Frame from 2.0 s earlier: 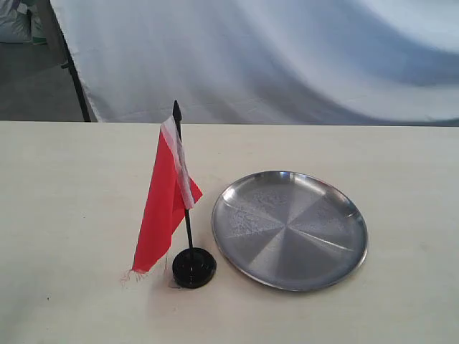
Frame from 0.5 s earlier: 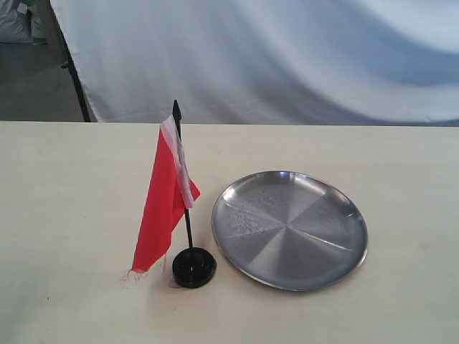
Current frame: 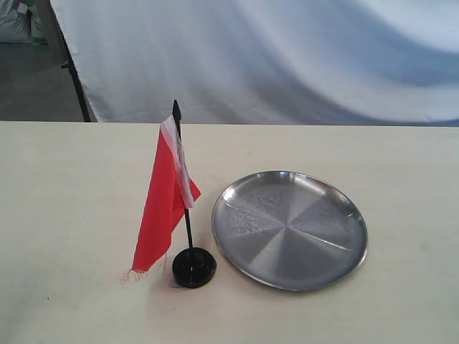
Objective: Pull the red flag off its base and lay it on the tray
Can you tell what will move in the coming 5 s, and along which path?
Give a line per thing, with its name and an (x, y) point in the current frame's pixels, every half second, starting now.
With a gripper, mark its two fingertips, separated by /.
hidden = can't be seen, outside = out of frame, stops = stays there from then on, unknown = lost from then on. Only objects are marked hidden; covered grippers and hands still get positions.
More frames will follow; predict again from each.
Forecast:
robot's right gripper: outside outside outside outside outside outside outside outside (433, 92)/(433, 92) (277, 178)/(277, 178) (190, 222)/(190, 222)

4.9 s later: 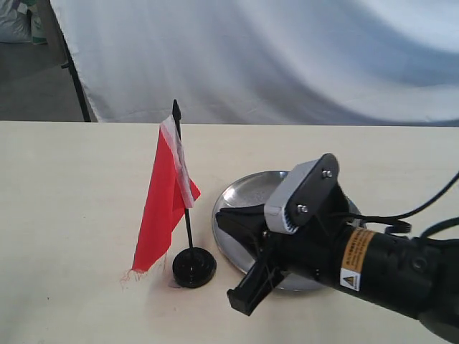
red flag on black pole: (168, 195) (168, 195) (168, 195) (168, 194) (168, 193) (173, 189) (181, 185) (174, 186) (194, 168) (211, 153) (309, 153)
robot's right gripper: (203, 221)/(203, 221) (179, 242)/(179, 242) (180, 250)/(188, 237) (175, 259)/(201, 224) (157, 243)/(185, 209) (155, 237)/(178, 212) (155, 235)/(169, 219) (145, 224)/(160, 210) (148, 210)/(150, 208) (162, 183)/(164, 183) (242, 158)/(244, 158)

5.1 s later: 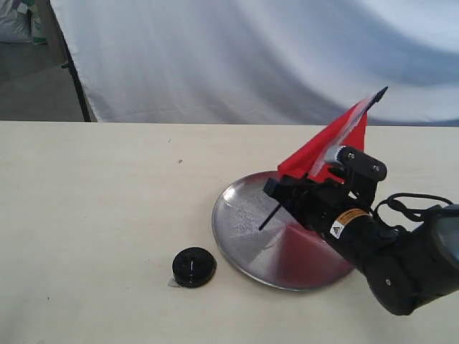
red flag on black pole: (328, 153) (305, 192) (306, 215) stops
robot's right gripper: (256, 166)/(258, 166) (247, 195)/(263, 197) (225, 208)/(247, 204) (225, 209)/(226, 209) (332, 203)/(332, 202) (431, 173)/(431, 172) (397, 216)/(397, 216) outside outside (450, 282)/(450, 282) (444, 291)/(444, 290)

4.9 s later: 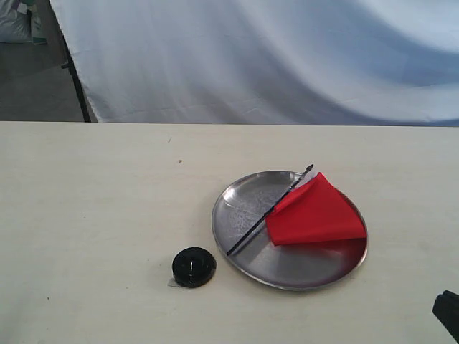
robot's right gripper: (445, 290)/(445, 290) (443, 294)/(443, 294) outside outside outside stops

